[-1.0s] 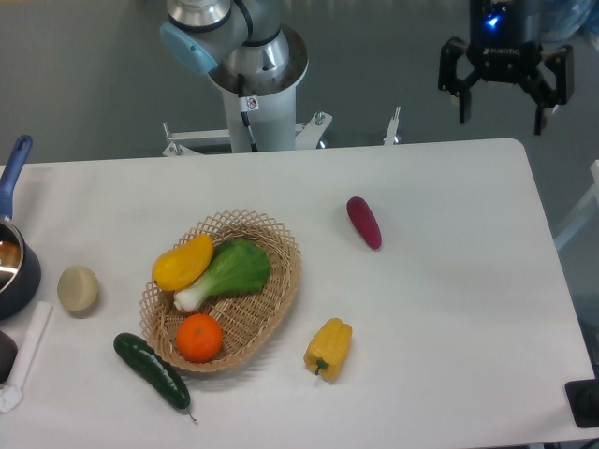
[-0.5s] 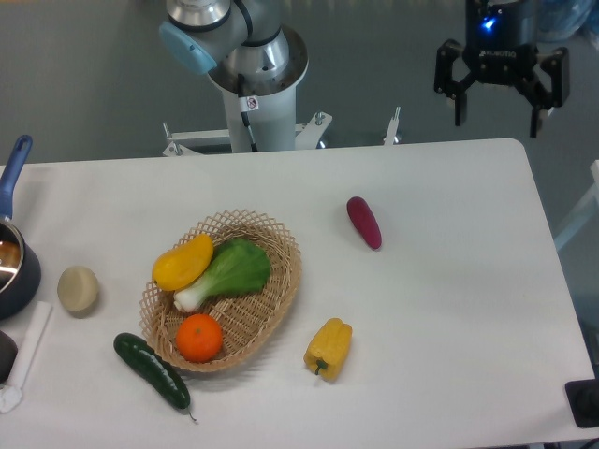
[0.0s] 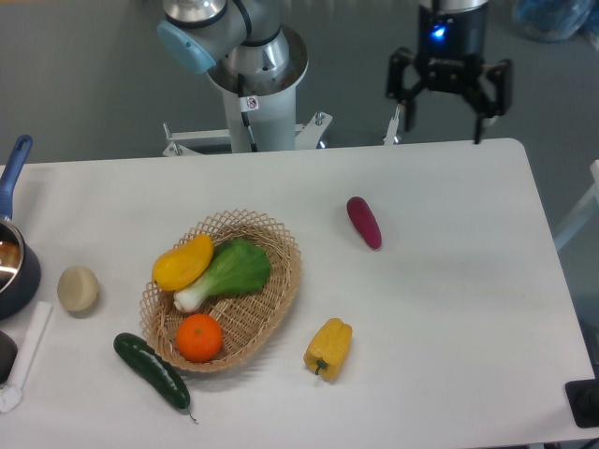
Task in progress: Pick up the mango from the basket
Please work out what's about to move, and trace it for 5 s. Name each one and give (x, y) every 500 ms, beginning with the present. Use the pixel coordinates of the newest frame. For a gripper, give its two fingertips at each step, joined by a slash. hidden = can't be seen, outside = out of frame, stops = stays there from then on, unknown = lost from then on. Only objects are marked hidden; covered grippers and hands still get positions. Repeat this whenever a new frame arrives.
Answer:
yellow mango: (183, 263) (183, 263) (183, 263) (183, 263) (183, 263) (183, 263) (183, 263) (183, 263) (181, 262) (181, 263) (261, 269)
gripper: (479, 136)/(414, 126) (362, 184)/(305, 166) (263, 226)/(211, 204) (208, 256)/(159, 231) (205, 272)/(159, 248) (204, 276)/(160, 253) (205, 279)/(161, 256) (204, 280)/(161, 257) (201, 282)/(165, 262) (192, 279)/(173, 268) (235, 290)/(213, 282)

